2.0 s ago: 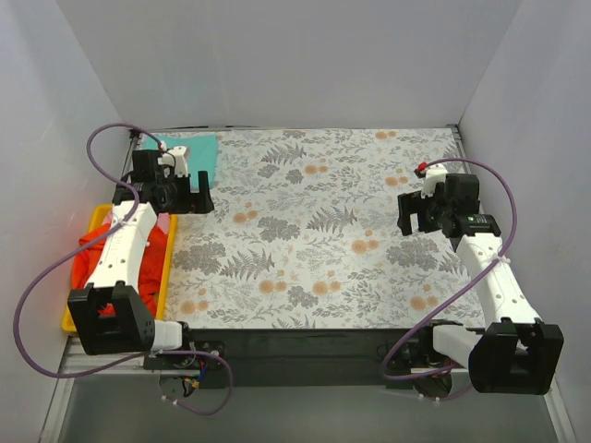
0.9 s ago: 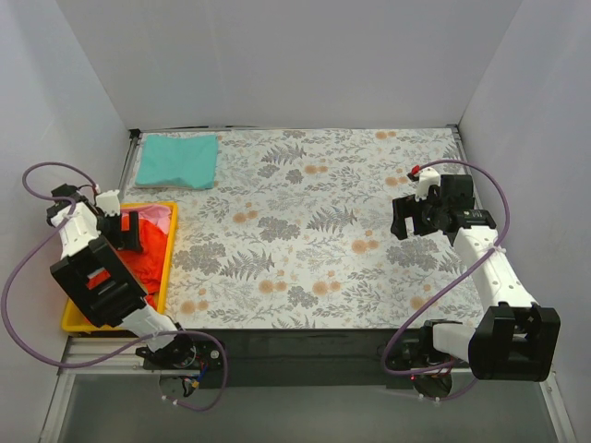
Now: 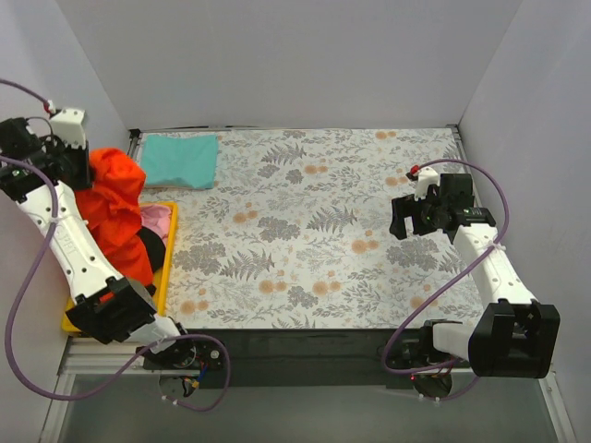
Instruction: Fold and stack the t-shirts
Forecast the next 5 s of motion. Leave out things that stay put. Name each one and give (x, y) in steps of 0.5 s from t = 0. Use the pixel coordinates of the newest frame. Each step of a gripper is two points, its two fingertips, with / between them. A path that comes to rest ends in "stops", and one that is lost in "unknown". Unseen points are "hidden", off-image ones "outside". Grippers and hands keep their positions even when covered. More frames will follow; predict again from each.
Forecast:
orange t-shirt: (113, 218) (228, 135) (285, 242) (285, 246) (285, 246) (286, 246) (305, 253) (321, 258) (315, 257) (301, 236) (294, 235)
robot's left gripper: (93, 175)/(95, 175) (187, 94)/(189, 94) (203, 201)/(223, 197) (215, 233)/(230, 234) (221, 243)/(237, 246) (225, 246)/(228, 247) (200, 244)/(202, 245) (253, 241)/(272, 250) (241, 250)/(243, 251) (202, 225)/(203, 226) (201, 210)/(203, 210)
robot's right gripper: (391, 229)/(418, 220) (393, 226)/(421, 219) (389, 230)/(414, 220) (349, 257)/(360, 242) (323, 279)/(327, 265) (327, 276)/(327, 276) (379, 272)/(379, 272) (382, 279)/(382, 279) (388, 279)/(388, 279) (396, 283)/(396, 283) (391, 256)/(391, 256)

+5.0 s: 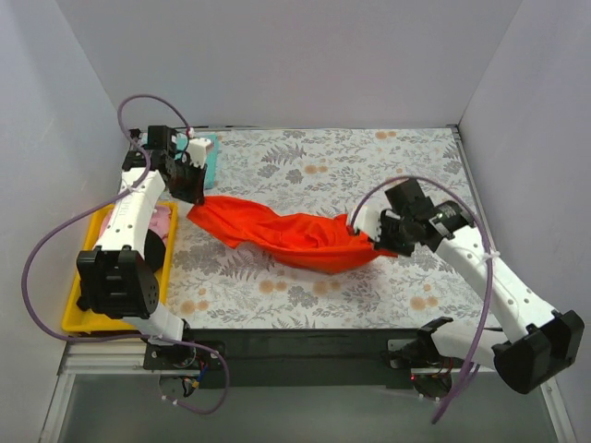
orange t-shirt: (294, 235) (316, 195) (325, 186) (316, 183) (317, 88) (308, 182) (308, 212) (308, 214) (308, 226) (308, 233) (308, 233)
robot's left gripper: (202, 202)/(204, 203) (200, 144)/(202, 144) (172, 129)/(174, 129) (211, 105)/(213, 105) (163, 25)/(165, 26) (221, 222)/(223, 222) (205, 254)/(221, 263) (225, 230)/(232, 233) (223, 268)/(227, 271) (213, 291)/(218, 296) (230, 256)/(237, 261)
robot's right gripper: (390, 246)/(390, 246) (423, 167)/(423, 167) (491, 118)/(491, 118) (432, 105)/(432, 105) (486, 47)/(486, 47) (400, 214)/(400, 214) (402, 260)/(407, 232) (390, 259)/(394, 249) (404, 277)/(407, 269) (409, 283)/(412, 271) (403, 276)/(405, 268)

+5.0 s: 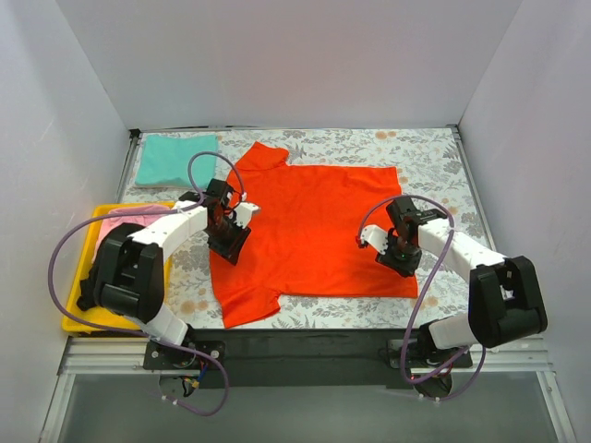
robot's left gripper: (230, 260)/(236, 264) (221, 280)/(227, 284) (236, 216)/(253, 226) (244, 141)/(261, 143) (242, 148)/(259, 148) (245, 150)/(262, 151) (251, 149)/(261, 151) (261, 150)/(263, 150) (257, 152)/(258, 153) (253, 143)/(254, 144) (252, 145)/(254, 146)
robot's right gripper: (403, 276)/(406, 268) (411, 292)/(412, 285) (391, 240)/(402, 217) (394, 169)/(410, 159) (394, 171)/(403, 165) (395, 173)/(399, 171) (396, 171)/(396, 171) (395, 171)/(395, 171) (396, 166)/(396, 166) (399, 161)/(399, 161) (399, 163)/(399, 163)

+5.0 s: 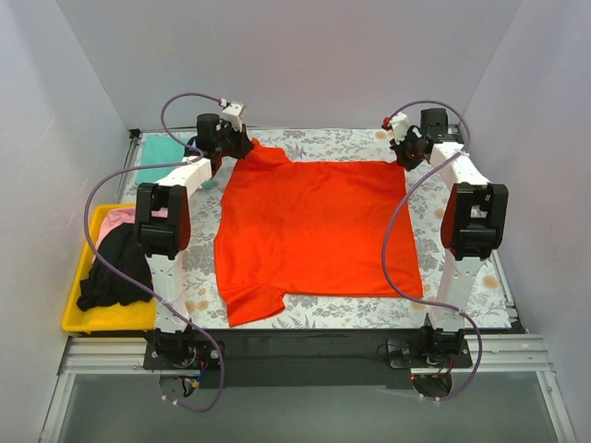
orange t-shirt: (312, 230) (312, 233) (312, 243) (313, 248) stops
robot's left gripper: (252, 145)/(254, 146) (247, 153)/(249, 154) (244, 189)/(245, 190) (239, 207)/(241, 208) (236, 213)/(238, 214) (237, 219)/(238, 220) (229, 185)/(238, 189) (241, 196)/(245, 196) (232, 206)/(237, 206) (232, 196)/(243, 199) (235, 217)/(247, 220)
robot's right gripper: (399, 163)/(399, 163) (401, 171)/(401, 171) (405, 188)/(405, 188) (405, 197)/(405, 197) (405, 204)/(405, 204) (406, 204)/(406, 204) (403, 201)/(412, 184) (398, 190)/(402, 185) (401, 211)/(405, 206) (405, 201)/(412, 192) (405, 227)/(410, 220)

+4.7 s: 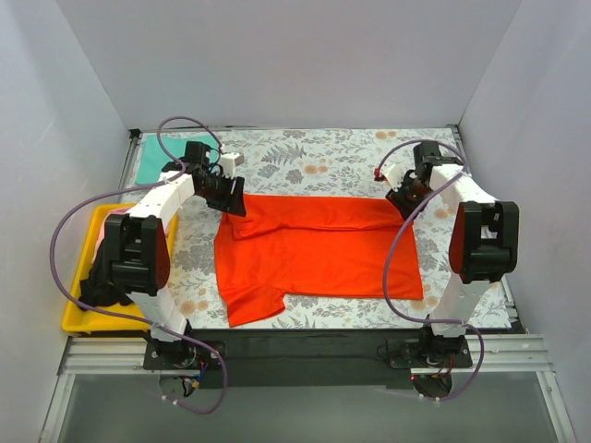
orange t-shirt: (313, 249) (313, 249) (313, 249) (313, 251) (313, 252) (314, 247) (315, 235) (314, 231) stops
robot's left gripper: (234, 211)/(246, 214) (235, 220)/(247, 223) (243, 227)/(246, 228) (245, 249)/(247, 250) (238, 231)/(247, 238) (240, 215)/(250, 217) (239, 192)/(247, 193) (229, 203)/(246, 219) (234, 268)/(244, 288) (234, 278)/(244, 299) (238, 283)/(244, 304)
robot's right gripper: (404, 218)/(410, 210) (405, 227)/(410, 220) (406, 227)/(410, 220) (407, 227)/(411, 221) (405, 216)/(409, 210) (399, 219)/(403, 213) (396, 204)/(406, 194) (403, 216)/(416, 197) (407, 277)/(413, 263) (411, 280)/(415, 268) (415, 271)/(415, 271)

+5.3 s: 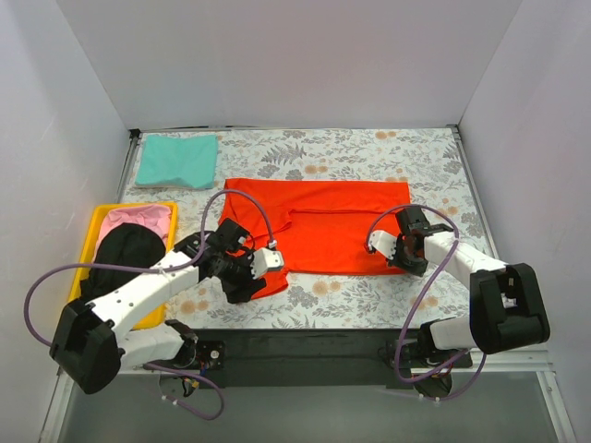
orange t-shirt: (317, 230) (317, 230) (316, 231) (314, 233) (315, 227) (317, 221) (317, 218) (317, 215) (318, 210) (318, 205) (319, 205)
robot's left gripper: (245, 285)/(249, 300) (232, 292)/(237, 307) (236, 297)/(236, 299) (238, 293)/(238, 295) (237, 240)/(238, 242) (241, 212)/(242, 214) (242, 197)/(243, 199) (245, 195)/(246, 196) (246, 185)/(247, 186) (248, 182)/(249, 184) (249, 183)/(253, 188)
robot's right gripper: (415, 270)/(415, 270) (414, 270)/(414, 270) (413, 269)/(413, 269) (415, 268)/(415, 268) (417, 245)/(417, 245) (411, 227)/(411, 227) (410, 216)/(410, 216) (410, 212)/(410, 212) (410, 205)/(410, 205) (407, 203)/(407, 203) (407, 205)/(411, 199)

